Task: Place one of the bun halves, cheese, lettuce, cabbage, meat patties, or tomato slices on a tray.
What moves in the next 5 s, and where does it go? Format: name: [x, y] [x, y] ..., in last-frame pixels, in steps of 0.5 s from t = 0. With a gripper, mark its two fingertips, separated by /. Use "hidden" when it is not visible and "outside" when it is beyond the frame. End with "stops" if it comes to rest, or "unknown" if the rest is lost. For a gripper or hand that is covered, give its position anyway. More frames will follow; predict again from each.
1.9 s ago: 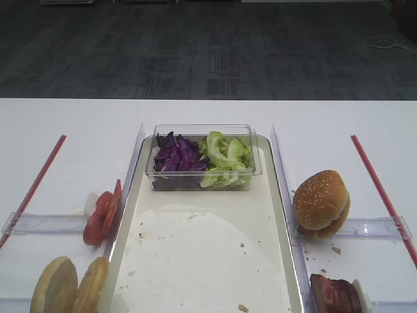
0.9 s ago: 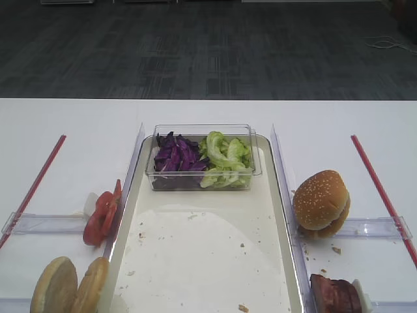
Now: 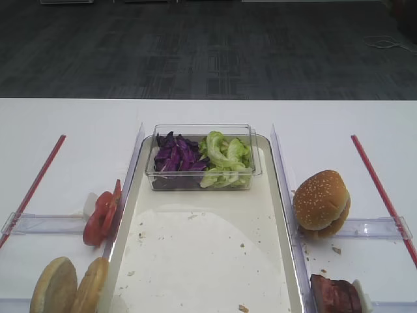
robot's left gripper: outside outside outside outside outside outside [14, 266]/[66, 271] [71, 269]/[121, 277] [78, 283]/[122, 292] [79, 292]/[121, 300] [79, 296]/[112, 303]

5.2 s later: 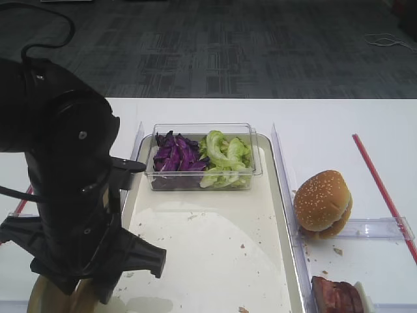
plain bun half: [87, 293] [78, 292] [76, 284] [73, 265] [94, 243] [139, 240] [174, 239] [200, 253] [201, 256] [202, 259] [205, 271]
robot's left gripper: [78, 296]/[104, 303] [77, 297]/[92, 302] [72, 286]/[85, 289] [65, 253]/[78, 256] [82, 222]/[94, 223] [135, 237]/[145, 235] [161, 239]/[169, 235] [188, 247]/[195, 242] [189, 258]/[195, 254] [191, 251]/[197, 247] [188, 269]/[201, 260]

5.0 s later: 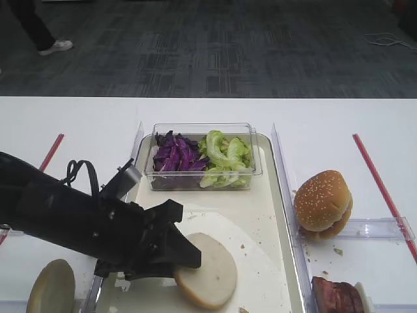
robot's left gripper: [188, 268]/[200, 260] [188, 268]/[205, 256] [187, 269]/[205, 258] [159, 260]/[181, 254] [122, 247]/[147, 245] [98, 204]/[124, 205] [73, 190]/[98, 195] [15, 165]/[42, 170] outside outside outside

